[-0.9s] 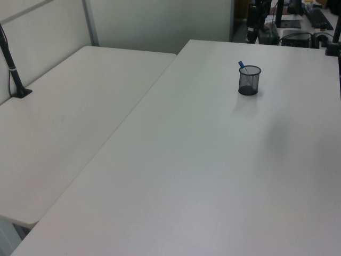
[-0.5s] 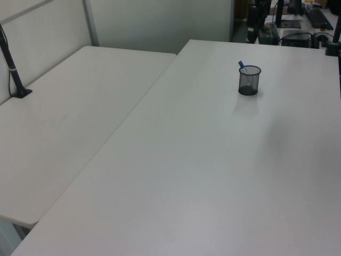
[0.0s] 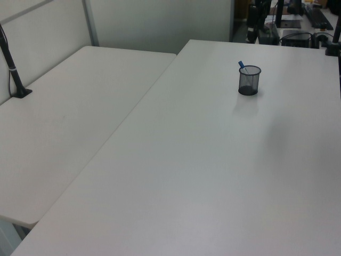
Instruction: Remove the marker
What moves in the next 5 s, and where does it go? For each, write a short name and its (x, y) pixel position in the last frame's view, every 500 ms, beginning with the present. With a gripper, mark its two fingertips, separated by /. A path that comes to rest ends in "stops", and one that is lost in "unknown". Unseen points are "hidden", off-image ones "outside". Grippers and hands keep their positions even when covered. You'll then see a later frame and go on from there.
blue and white marker: (248, 76) (248, 76) (248, 76) (248, 76) (248, 76) (250, 75) (251, 68) (258, 44) (251, 59) (234, 96) (226, 111)
gripper: (259, 30)/(250, 38) (260, 27)/(255, 36) (265, 20)/(261, 30) (253, 37)/(244, 47) (245, 52)/(239, 60) (243, 62)/(240, 66) (242, 58)/(240, 60) (248, 21)/(246, 22) (237, 46)/(236, 47) (219, 87)/(218, 89) (210, 104)/(209, 106)

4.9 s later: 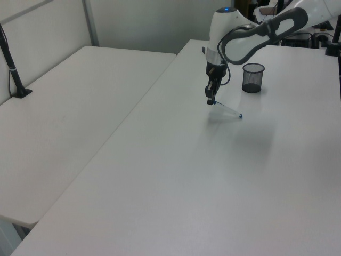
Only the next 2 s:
blue and white marker: (226, 109) (223, 116) (222, 118) (223, 116) (224, 114)
gripper: (211, 102)/(210, 104) (211, 98)/(205, 107) (226, 57)/(217, 66) (253, 22)/(241, 28) (269, 18)/(256, 24)

